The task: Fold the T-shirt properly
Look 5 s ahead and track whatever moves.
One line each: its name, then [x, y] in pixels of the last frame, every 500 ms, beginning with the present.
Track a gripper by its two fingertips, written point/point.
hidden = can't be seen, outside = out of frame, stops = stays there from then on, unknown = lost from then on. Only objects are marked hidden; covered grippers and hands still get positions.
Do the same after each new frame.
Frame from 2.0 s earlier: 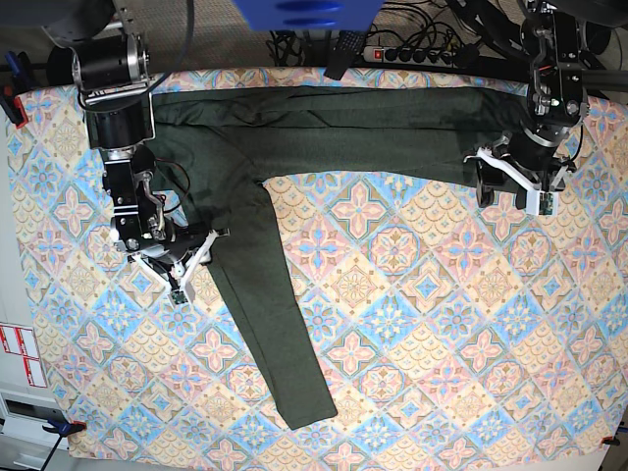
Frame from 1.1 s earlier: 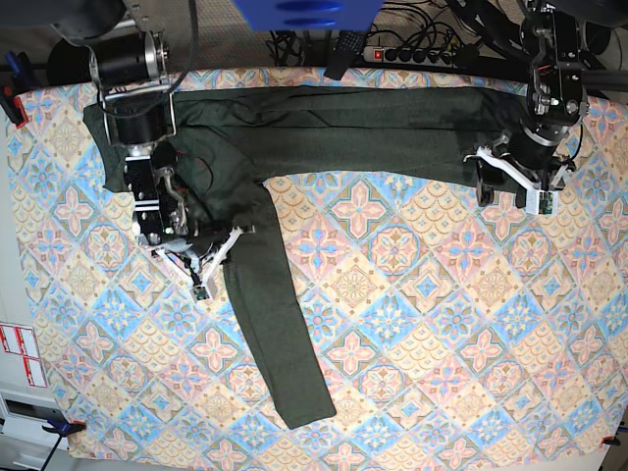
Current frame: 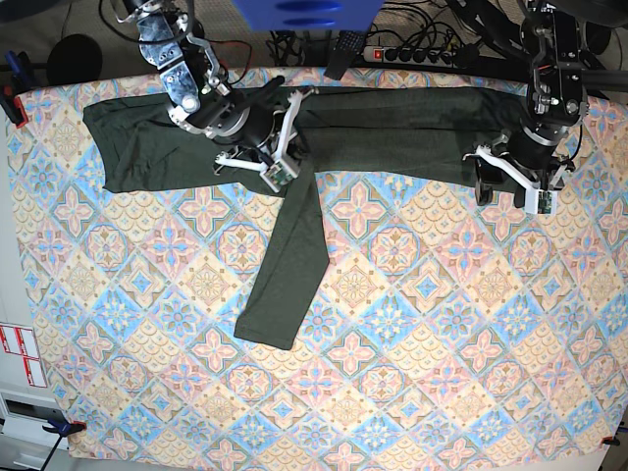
dark green long-sleeved T-shirt: [298, 164] [300, 159] [301, 159] [301, 159] [301, 159] [301, 159] [305, 158] [316, 148] [310, 141] stops
robot's left gripper: [509, 198]/[477, 195] [496, 203]/[463, 199] [481, 226]/[449, 225] [400, 274]/[369, 271] [332, 277]/[303, 273] [308, 268]/[280, 265] [304, 264]/[303, 264] [400, 246]/[398, 246] [501, 207]/[499, 207] [500, 149]/[499, 149] [553, 148]/[524, 148]
robot's right gripper: [302, 135]/[300, 136] [311, 107]/[310, 108] [288, 113]/[279, 124] [266, 131]/[252, 145] [232, 162]/[215, 173] [223, 170]/[207, 181] stops

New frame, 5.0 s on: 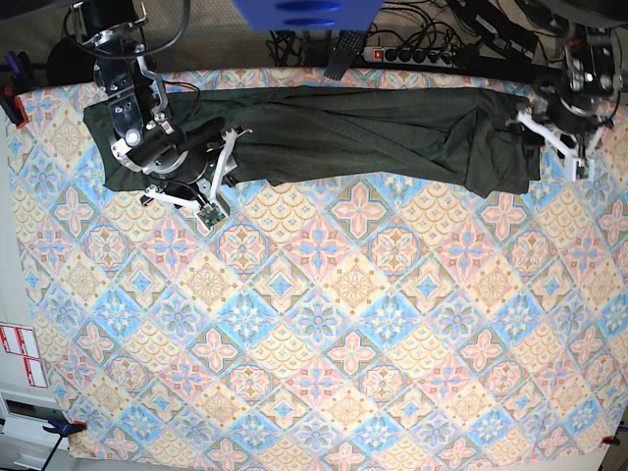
dark green long-sleeved T-shirt: [308, 137] [308, 137] [308, 137] [308, 137] [308, 137] [312, 138] [338, 144] [364, 149] [357, 149] [349, 147] [340, 146]
robot's left gripper: [553, 148]/[524, 148] [549, 157]/[524, 156] [547, 150]/[523, 150] [533, 139]/[508, 138] [498, 135]/[475, 134] [483, 138]/[479, 138] [540, 168]/[536, 168] [578, 188]/[574, 188] [506, 174]/[501, 174] [435, 156]/[431, 155] [417, 157]/[393, 150]

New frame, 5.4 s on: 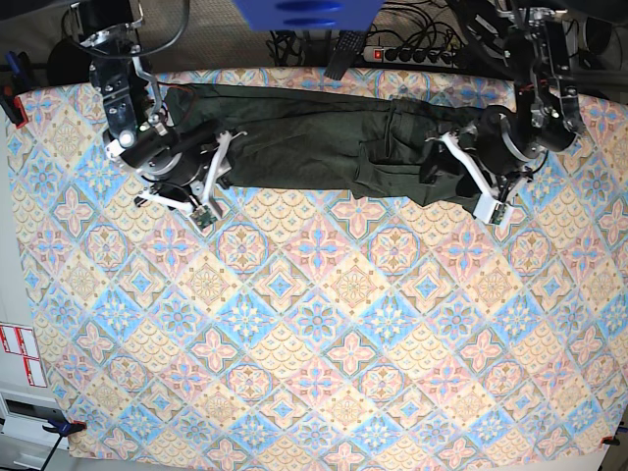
robot's left gripper: [454, 183]/[423, 171] [411, 181]/[384, 172] [358, 201]/[332, 188] [436, 188]/[410, 176] [440, 183]/[414, 172] [439, 182]/[413, 171] [439, 174]/[414, 164] stops
robot's right gripper: [217, 174]/[199, 184] [183, 165]/[166, 173] [172, 146]/[154, 153] [204, 144]/[180, 150] [198, 133]/[176, 132] [202, 141]/[183, 137] [213, 143]/[181, 137] [211, 133]/[177, 128] [229, 130]/[194, 127] [238, 118]/[202, 117] [255, 101]/[220, 100]

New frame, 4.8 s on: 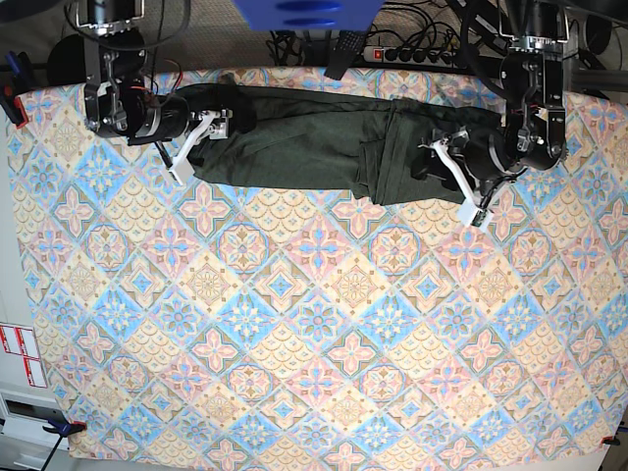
dark green long-sleeved T-shirt: [336, 144] [338, 145] [341, 145] [331, 157] [319, 170] [331, 170] [353, 165] [370, 161] [377, 160] stops
robot's left gripper: [439, 175]/[414, 165] [439, 175]/[414, 165] [439, 180]/[414, 170] [440, 189]/[415, 179] [465, 198]/[440, 192] [475, 176]/[451, 169] [500, 164]/[476, 161] [505, 143]/[480, 140] [508, 144]/[483, 140] [508, 144]/[483, 140] [476, 133]/[451, 127]
robot's right gripper: [256, 101]/[219, 103] [255, 115]/[230, 114] [244, 126]/[242, 126] [220, 159]/[217, 158] [201, 186]/[199, 185] [247, 182]/[244, 183] [318, 161]/[315, 163] [354, 179]/[352, 181] [383, 156]/[381, 159] [403, 151]/[393, 168] [323, 162]/[317, 169]

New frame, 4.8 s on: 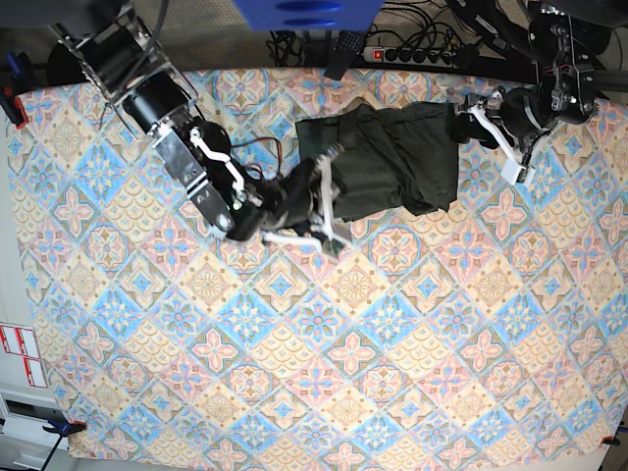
dark green long-sleeved T-shirt: [379, 160] [379, 160] [379, 160] [379, 158] [379, 158] [379, 158] [380, 157] [381, 157] [383, 157] [390, 157] [401, 155]
robot's left gripper: [478, 135]/[453, 129] [478, 139]/[453, 133] [478, 144]/[453, 138] [468, 141]/[451, 135] [402, 130]/[391, 123] [434, 139]/[427, 135] [502, 149]/[494, 147] [401, 117]/[394, 111] [389, 122]/[382, 116] [470, 132]/[463, 127] [468, 118]/[461, 112]
robot's right gripper: [330, 174]/[322, 184] [336, 127]/[332, 135] [408, 131]/[406, 144] [444, 202]/[439, 214] [364, 202]/[361, 208] [366, 186]/[363, 193] [364, 187]/[361, 193] [347, 188]/[344, 195] [339, 191]/[336, 197] [340, 190]/[337, 196] [378, 200]/[375, 207]

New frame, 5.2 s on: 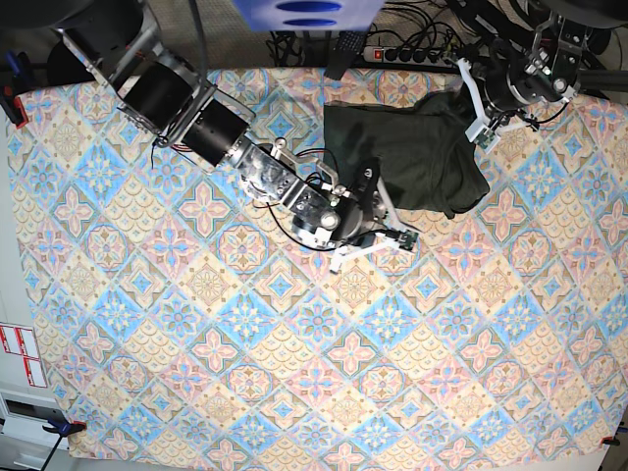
dark green long-sleeved T-shirt: [405, 155] [398, 165] [387, 182] [371, 193] [352, 202] [347, 204] [343, 206] [325, 218] [291, 237] [258, 257] [251, 261]
robot's left gripper: [461, 104]/[454, 99] [467, 123]/[461, 118] [459, 170]/[453, 165] [399, 233]/[394, 228] [438, 265]/[431, 261] [493, 240]/[485, 238] [482, 234]/[474, 232] [488, 236]/[480, 235] [483, 224]/[475, 222] [475, 206]/[468, 204] [470, 195]/[462, 193]
robot's right gripper: [368, 205]/[365, 212] [324, 203]/[321, 209] [313, 158]/[310, 165] [314, 137]/[311, 143] [340, 149]/[340, 151] [386, 144]/[386, 145] [387, 148]/[386, 149] [340, 171]/[339, 172] [281, 202]/[280, 202] [306, 208]/[305, 208] [319, 241]/[318, 242]

